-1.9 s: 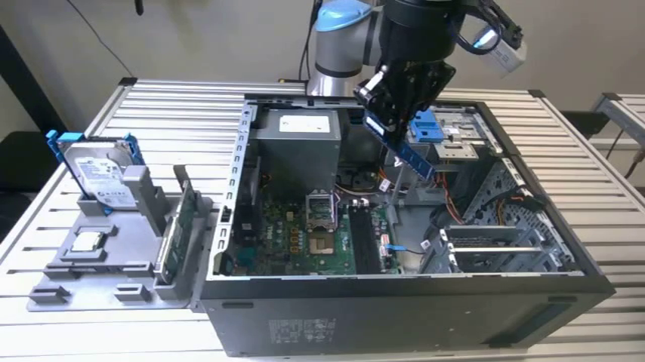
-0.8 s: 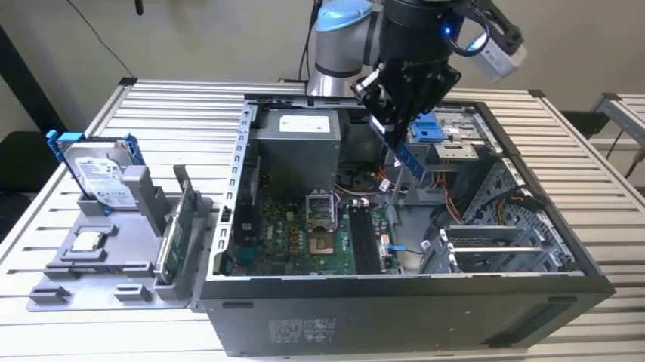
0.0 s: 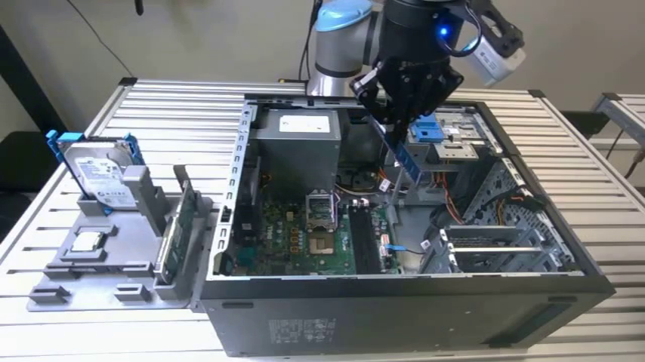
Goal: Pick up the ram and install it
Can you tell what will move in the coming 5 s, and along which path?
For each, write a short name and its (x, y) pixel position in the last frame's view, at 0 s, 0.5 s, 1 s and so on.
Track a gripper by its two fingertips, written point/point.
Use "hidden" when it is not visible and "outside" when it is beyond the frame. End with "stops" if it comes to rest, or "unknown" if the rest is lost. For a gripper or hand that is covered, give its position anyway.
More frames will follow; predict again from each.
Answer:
blue RAM stick: (395, 148) (394, 149) (392, 150) (391, 151) (390, 152) (390, 155) (389, 157) (389, 159) (389, 163) (388, 167) (387, 171)
gripper: (396, 144)/(393, 144) (395, 144)/(392, 145) (392, 145)/(389, 145) (390, 146)/(387, 147) (390, 148)/(387, 148) (390, 149)/(386, 149) (389, 151)/(386, 151) (388, 155)/(385, 155) (388, 156)/(385, 156) (387, 158)/(384, 158) (386, 163)/(383, 163)

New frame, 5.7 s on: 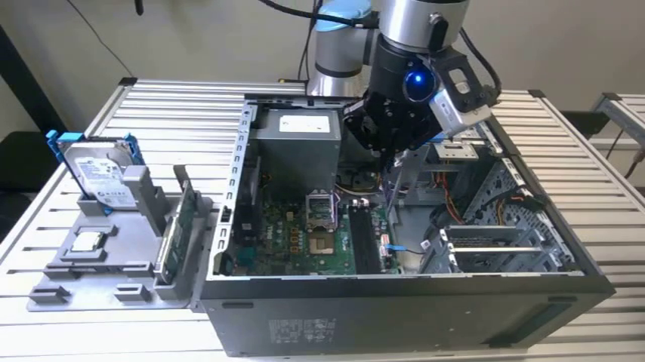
blue RAM stick: (386, 178) (384, 182) (382, 187) (381, 191) (380, 193) (380, 195) (379, 199) (378, 202) (377, 205) (376, 208) (375, 212)
gripper: (384, 170)/(381, 170) (383, 174)/(380, 174) (382, 178)/(379, 178) (381, 182)/(378, 182) (380, 185)/(377, 184) (379, 186)/(376, 186) (379, 187)/(376, 187) (378, 191)/(375, 191) (378, 195)/(375, 195) (376, 198)/(374, 198) (376, 202)/(373, 202)

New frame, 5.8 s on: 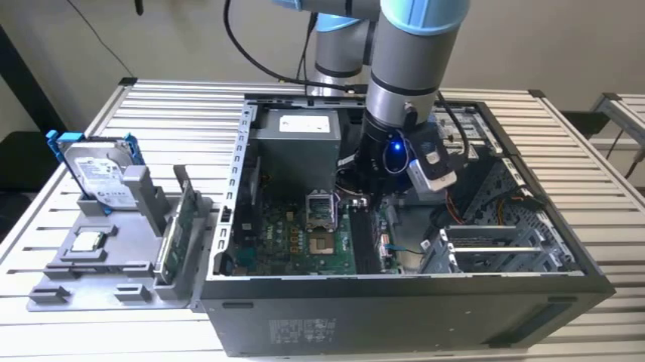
blue RAM stick: (374, 217) (375, 220) (376, 223) (377, 226) (377, 227) (377, 230) (378, 232) stops
gripper: (375, 208)/(372, 208) (375, 211)/(372, 211) (376, 213)/(374, 213) (377, 216)/(374, 216) (377, 217)/(374, 217) (377, 220)/(375, 220) (378, 225)/(376, 225) stops

